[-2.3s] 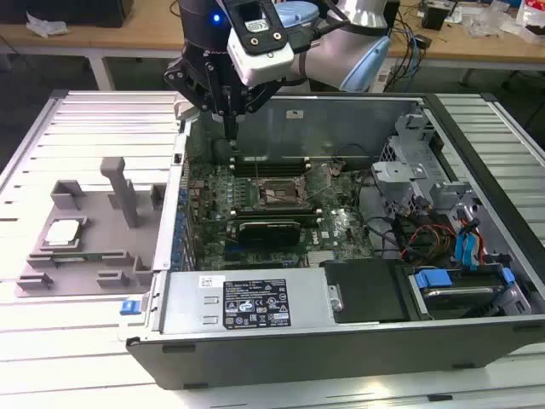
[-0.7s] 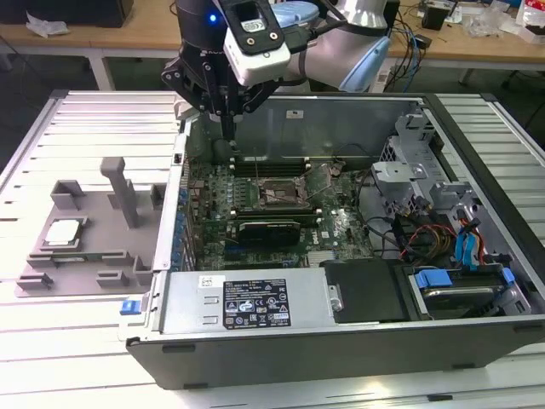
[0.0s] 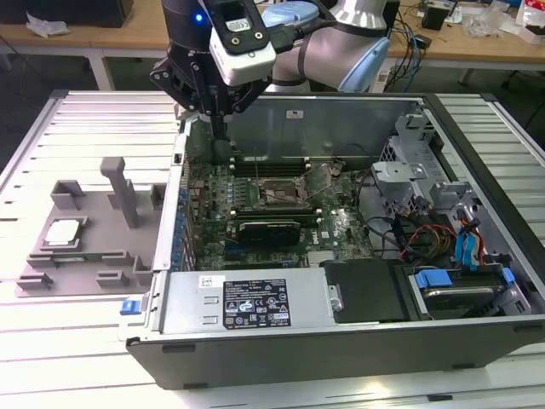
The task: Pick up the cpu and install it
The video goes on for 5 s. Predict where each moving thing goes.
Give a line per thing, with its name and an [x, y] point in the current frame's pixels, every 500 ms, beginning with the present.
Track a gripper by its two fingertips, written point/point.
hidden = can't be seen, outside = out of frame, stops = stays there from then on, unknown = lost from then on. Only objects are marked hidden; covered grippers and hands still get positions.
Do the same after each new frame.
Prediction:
gripper: [222, 141]/[221, 141] [217, 141]/[217, 141] [211, 141]/[211, 141] [200, 141]/[199, 141] [193, 142]/[192, 142] [186, 142]/[185, 142] [172, 142]/[171, 142] [162, 142]/[162, 142] [155, 142]/[154, 142] [144, 142]/[143, 142] [134, 143]/[134, 143]

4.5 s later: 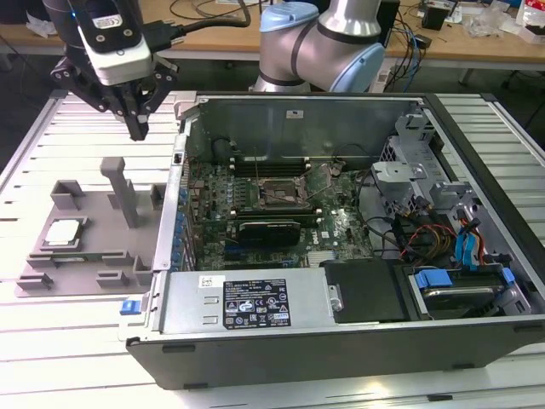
gripper: [144, 142]/[143, 142] [134, 143]/[134, 143] [127, 143]/[126, 143] [116, 143]/[116, 143] [105, 143]/[104, 143] [97, 144]/[97, 144] [86, 147]/[85, 147] [76, 148]/[76, 148] [68, 149]/[67, 149] [61, 151]/[61, 151] [54, 153]/[54, 153]

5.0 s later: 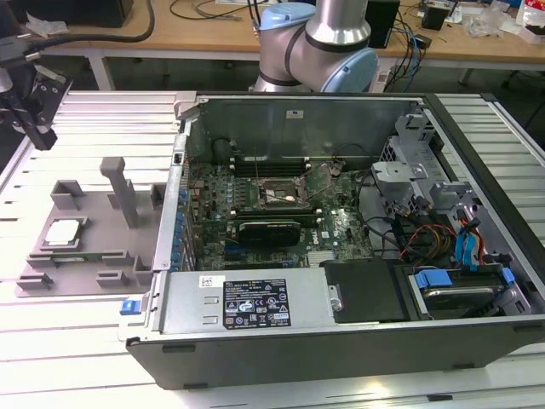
gripper: [54, 153]/[54, 153] [47, 157]/[47, 157] [49, 164]/[49, 164] [52, 172]/[52, 172] [56, 179]/[56, 179] [57, 180]/[56, 180] [57, 181]/[56, 181] [57, 181]/[56, 181] [54, 182]/[53, 182] [51, 184]/[51, 184] [50, 186]/[50, 186]

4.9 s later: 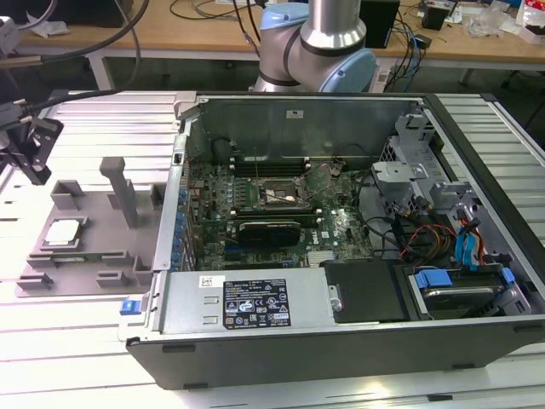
gripper: [50, 186]/[50, 186] [49, 188]/[49, 188] [49, 190]/[48, 190] [48, 191]/[48, 191] [48, 193]/[47, 193] [50, 199]/[50, 199] [52, 202]/[52, 202] [55, 205]/[55, 205] [58, 210]/[58, 210] [63, 216]/[62, 216] [65, 224]/[64, 224]

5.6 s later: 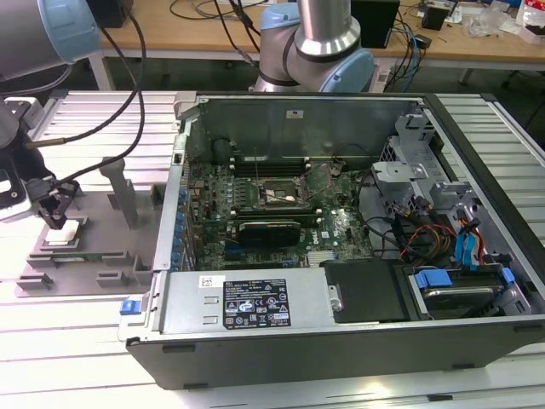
gripper: [66, 228]/[66, 228] [72, 228]/[60, 228] [83, 226]/[47, 226] [86, 227]/[44, 227] [90, 230]/[48, 232] [93, 233]/[52, 235] [93, 233]/[52, 235] [88, 235]/[61, 236] stops

